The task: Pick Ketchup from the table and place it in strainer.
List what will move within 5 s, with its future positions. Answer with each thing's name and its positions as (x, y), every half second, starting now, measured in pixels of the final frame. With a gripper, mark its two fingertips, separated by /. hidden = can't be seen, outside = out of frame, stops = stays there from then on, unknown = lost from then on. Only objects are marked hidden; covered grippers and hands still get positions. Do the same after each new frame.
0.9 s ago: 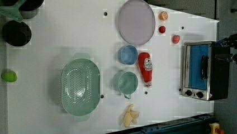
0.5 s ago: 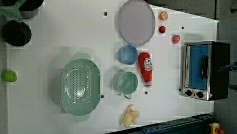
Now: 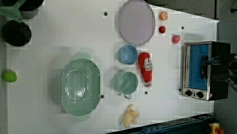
red plush ketchup bottle: (146, 68) (146, 68) (146, 68) (149, 67) (155, 66) (161, 64) (173, 61) (153, 69) (120, 83) (97, 88) (85, 86)
black robot gripper: (203, 63)/(213, 78) (190, 55)/(195, 72) (177, 51)/(180, 68) (170, 54)/(173, 68) (170, 56)/(171, 68) (169, 58)/(169, 67) (179, 58)/(178, 66) (161, 67)/(159, 75) (127, 79)/(126, 88) (113, 81)/(113, 93) (118, 75)/(121, 91)

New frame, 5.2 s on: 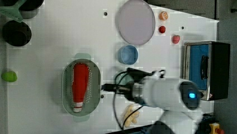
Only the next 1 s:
black robot gripper: (120, 73)/(124, 90) (161, 62)/(175, 75) (209, 60)/(216, 78)

